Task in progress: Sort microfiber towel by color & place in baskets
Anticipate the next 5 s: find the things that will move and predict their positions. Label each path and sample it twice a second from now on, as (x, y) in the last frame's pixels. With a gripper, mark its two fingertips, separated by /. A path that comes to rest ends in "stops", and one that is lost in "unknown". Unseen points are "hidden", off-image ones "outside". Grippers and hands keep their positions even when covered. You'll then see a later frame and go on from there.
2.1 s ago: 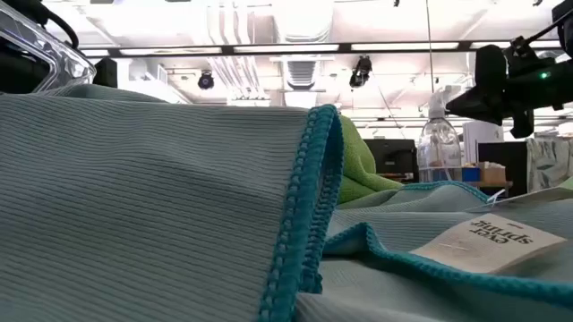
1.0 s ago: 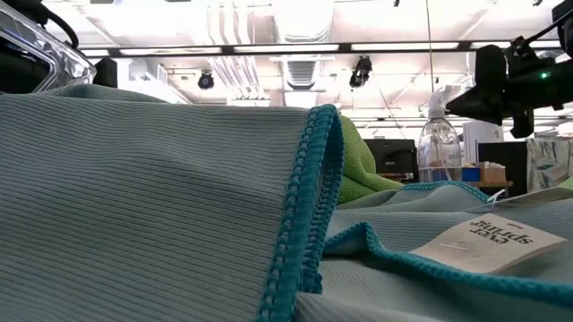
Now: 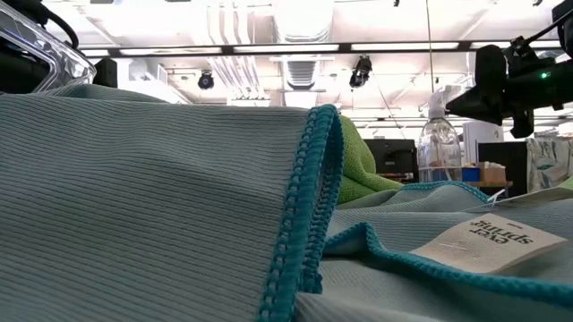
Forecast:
robot's left gripper: (128, 116)/(140, 109) (128, 116)/(140, 109) (128, 116)/(140, 109) (128, 116)/(140, 109) (128, 114)/(140, 111) (128, 114)/(140, 111) (131, 115)/(142, 109) (155, 91)/(158, 77) (154, 90)/(158, 77) (149, 94)/(155, 82) (149, 94)/(155, 82)

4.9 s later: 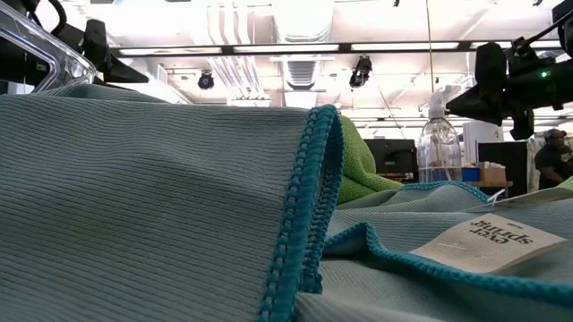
robot's left gripper: (149, 94)/(155, 82) (149, 94)/(155, 82) (149, 94)/(155, 82) (149, 94)/(155, 82) (149, 94)/(155, 82) (149, 94)/(155, 82) (150, 92)/(155, 82) (156, 83)/(157, 75) stops

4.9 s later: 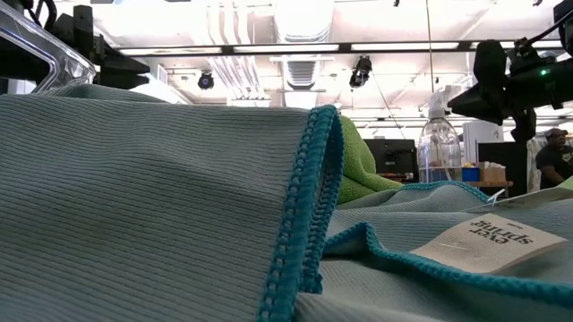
robot's left gripper: (156, 80)/(157, 73) (155, 80)/(157, 73) (154, 79)/(156, 71) (154, 77)/(156, 69) (150, 65)/(151, 57) stops
robot's right gripper: (447, 111)/(451, 114) (448, 110)/(451, 114) (448, 111)/(451, 114) (441, 107)/(443, 111) (440, 80)/(442, 83) (414, 67)/(416, 69) (465, 104)/(467, 105) (512, 119)/(513, 120) (557, 159)/(553, 159) outside/(561, 192) outside/(571, 218)

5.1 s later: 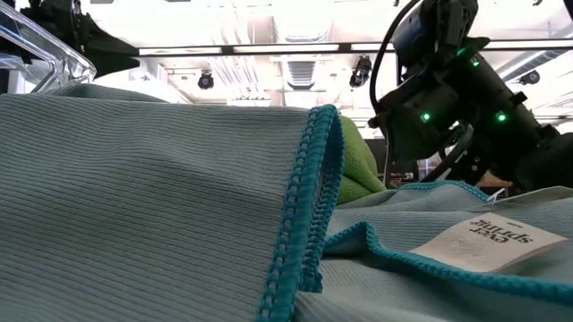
green microfiber towel: hidden (543, 190) (408, 145) (340, 95) (327, 88) (311, 83) (305, 88) (305, 90) (303, 92) (287, 89) (289, 89)
robot's left gripper: (147, 65)/(147, 57) (147, 64)/(147, 55) (147, 57)/(147, 48) (161, 43)/(159, 34) (194, 41)/(193, 32) (234, 39)/(236, 31) (271, 41)/(274, 35) (281, 49)/(284, 43) (282, 47)/(285, 40) (281, 52)/(284, 46) (281, 52)/(283, 49)
robot's right gripper: outside (523, 202)/(523, 202) (399, 94)/(399, 94) (338, 38)/(338, 38) (328, 26)/(328, 26) (308, 36)/(308, 36) (306, 39)/(306, 39) (307, 39)/(307, 39) (308, 42)/(308, 42) (292, 36)/(292, 36) (292, 36)/(292, 36)

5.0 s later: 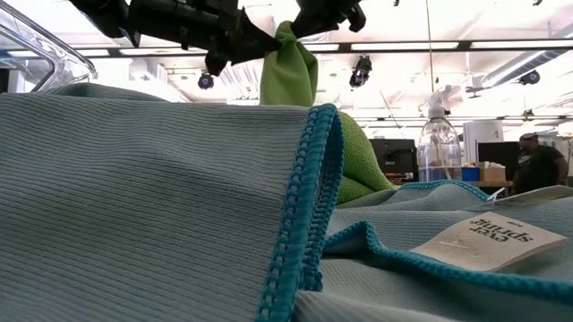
green microfiber towel: (289, 89) (290, 90) (289, 93) (277, 89) (249, 68) (217, 43) (176, 33) (124, 48) hidden (109, 104) (116, 98)
robot's left gripper: (281, 52)/(283, 49) (282, 51)/(282, 51) (281, 54)/(281, 54) (277, 40)/(277, 40) outside outside outside outside (110, 95)/(110, 95) (117, 104)/(117, 100) (122, 95)/(122, 79)
robot's right gripper: (292, 36)/(292, 36) (292, 37)/(292, 37) (292, 43)/(298, 43) (304, 45)/(312, 45) (315, 46)/(322, 47) (318, 50)/(324, 50) (327, 60)/(333, 60) (334, 66)/(340, 66) (335, 66)/(340, 66) (337, 68)/(342, 68) (341, 71)/(346, 71)

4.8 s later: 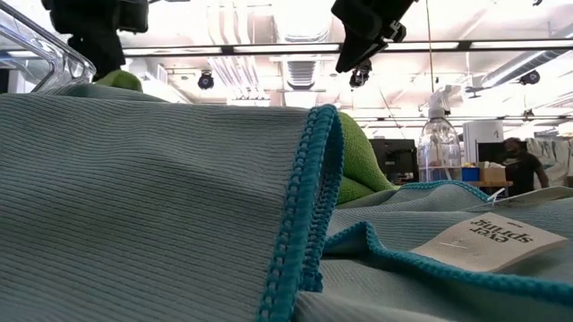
robot's left gripper: (129, 83)/(129, 70) (80, 92)/(78, 73) (126, 83)/(126, 73) (166, 70)/(167, 64) (163, 82)/(164, 77) (165, 78)/(166, 73) (181, 67)/(182, 60) (196, 46)/(195, 35) (194, 43)/(193, 31) (192, 38)/(188, 25) (189, 32)/(185, 18)
robot's right gripper: (339, 70)/(344, 69) (342, 72)/(347, 71) (347, 75)/(351, 74) (348, 78)/(352, 77) (365, 88)/(368, 87) (393, 85)/(396, 88) outside outside outside outside outside

